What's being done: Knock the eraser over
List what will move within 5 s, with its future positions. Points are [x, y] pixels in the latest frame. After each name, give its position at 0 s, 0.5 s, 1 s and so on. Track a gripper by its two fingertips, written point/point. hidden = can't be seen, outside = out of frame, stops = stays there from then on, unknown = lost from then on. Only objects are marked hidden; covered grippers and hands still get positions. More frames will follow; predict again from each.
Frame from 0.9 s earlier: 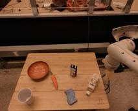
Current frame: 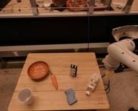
robot's right gripper: [106, 79]/[102, 64] [106, 79]/[102, 64] [106, 79]/[102, 64] [100, 77]/[96, 62] [96, 77]/[92, 62] [92, 77]/[87, 62] [89, 77]/[84, 63] [86, 77]/[81, 63] [83, 74]/[80, 67] [81, 71]/[81, 70] [80, 71]/[79, 70]

